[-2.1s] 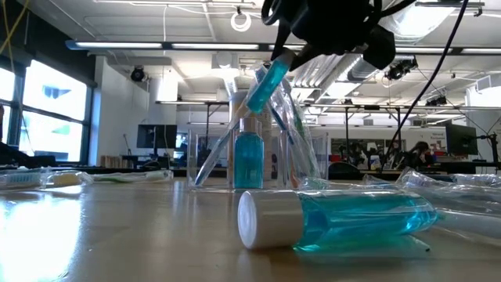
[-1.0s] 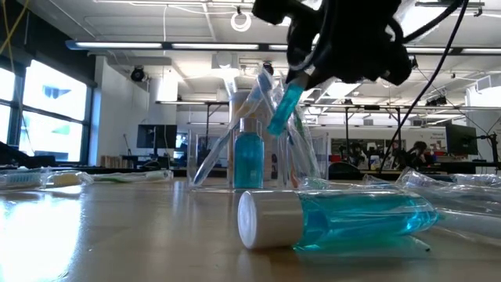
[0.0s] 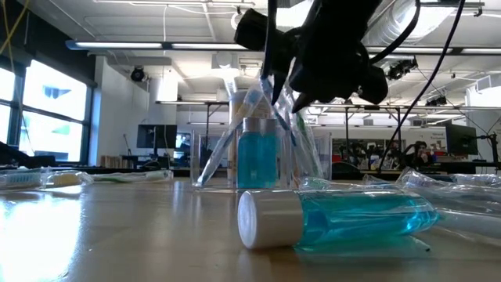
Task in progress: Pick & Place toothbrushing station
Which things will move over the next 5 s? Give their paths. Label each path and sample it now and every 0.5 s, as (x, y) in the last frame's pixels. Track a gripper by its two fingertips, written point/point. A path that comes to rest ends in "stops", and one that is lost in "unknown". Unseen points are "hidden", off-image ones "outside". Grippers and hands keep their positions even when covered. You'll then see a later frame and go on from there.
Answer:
robot's left gripper: outside outside outside outside outside outside outside (200, 10)/outside (206, 7)/outside (209, 4)/outside (209, 4)/outside
robot's right gripper: (292, 108)/(276, 101) (284, 94)/(268, 84) (281, 59)/(273, 48) (333, 44)/(332, 39) outside outside outside outside outside outside outside

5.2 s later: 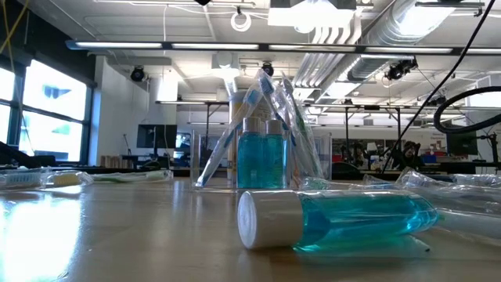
wrapped green toothbrush: hidden hidden hidden hidden hidden hidden (476, 18) (483, 17) (441, 26) (346, 22) (227, 12)
robot's left gripper: (210, 4)/outside (211, 4)/outside outside outside outside outside outside outside outside outside outside

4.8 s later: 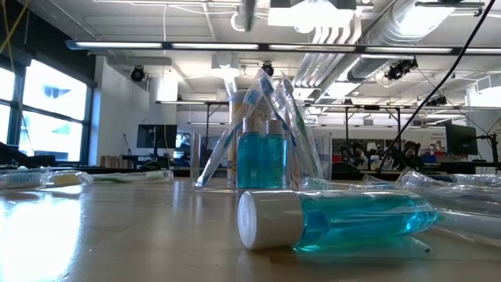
wrapped green toothbrush: (248, 8) (218, 29) (221, 58) (220, 88) (218, 118) (220, 121) (222, 122) stops
robot's left gripper: outside (231, 18)/(231, 18) (241, 62)/(242, 62) (231, 98)/(231, 97) (234, 130)/(235, 129) (235, 131)/(238, 129) (231, 132)/(241, 125) (228, 97)/(238, 90) (145, 56)/(149, 49) (91, 129)/(90, 132) (76, 155)/(74, 159)
robot's right gripper: outside outside outside outside outside outside outside outside outside/(485, 1) outside/(466, 20) outside/(462, 21)

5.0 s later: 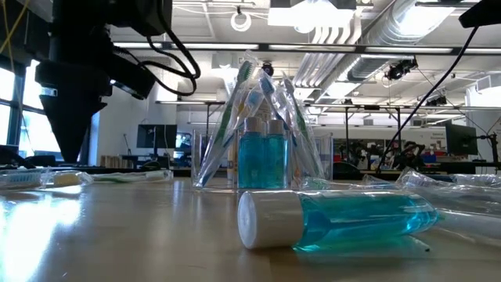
wrapped orange toothbrush: (38, 179) (38, 179) (36, 180) (76, 139) (145, 71) (216, 42) (259, 61) (246, 71) (233, 89) (224, 109) (229, 119)
robot's left gripper: (76, 155)/(74, 159) (67, 171)/(64, 177) (58, 193)/(52, 201) (117, 173)/(117, 173) (192, 70)/(192, 69) outside (301, 16)/(301, 15) (268, 18)/(268, 17) (252, 35)/(253, 35) (242, 64)/(242, 63) (237, 70)/(240, 64)
robot's right gripper: outside/(462, 21) outside/(464, 23) outside/(464, 23) outside/(463, 23) outside/(465, 25) (491, 11)/(460, 34) outside/(477, 41) outside/(477, 32) (499, 10)/(464, 36) outside/(468, 38) outside/(468, 39)

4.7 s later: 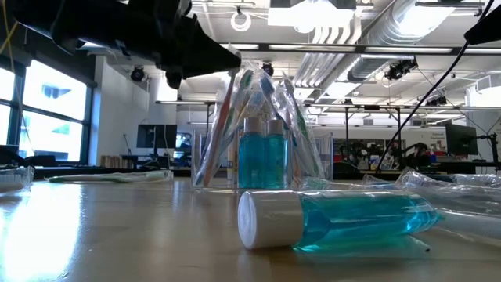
wrapped orange toothbrush: (221, 118) (234, 120) stops
blue mouthwash bottle: (337, 219) (337, 219) (337, 219) (337, 219) (337, 220) (339, 224) (341, 227) (330, 178) (315, 116) (319, 23) (309, 29)
robot's left gripper: (239, 66)/(239, 65) (236, 73)/(241, 61) (228, 33)/(231, 14) outside outside outside outside outside outside (197, 13)/outside (254, 25)/outside
robot's right gripper: outside/(468, 39) outside/(468, 38) outside (477, 15)/(363, 52) (363, 55)/(305, 63) (401, 158)/(319, 157) (387, 239)/(299, 235) (343, 233)/(320, 233) (313, 122)/(302, 122) (305, 28)/(301, 29) (297, 33)/(295, 33)

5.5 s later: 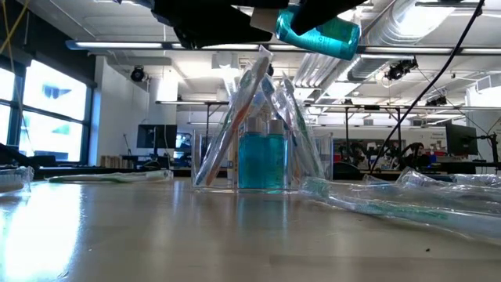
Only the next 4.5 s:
blue mouthwash bottle: (306, 29) (306, 29) (305, 29) (304, 29) (303, 30) (303, 33) (304, 26) (306, 8) (311, 2) (259, 69)
robot's left gripper: (271, 36)/(286, 5) (268, 41)/(281, 15) (271, 35)/(277, 24) (272, 33)/(275, 26) (272, 33)/(275, 26) (271, 35)/(274, 28) (271, 21)/(275, 15) outside outside (244, 61)/(247, 57)
robot's right gripper: (294, 31)/(292, 31) (295, 32)/(293, 32) (294, 32)/(292, 32) (295, 32)/(292, 32) (296, 32)/(292, 32) (317, 21)/(313, 24) outside outside outside outside

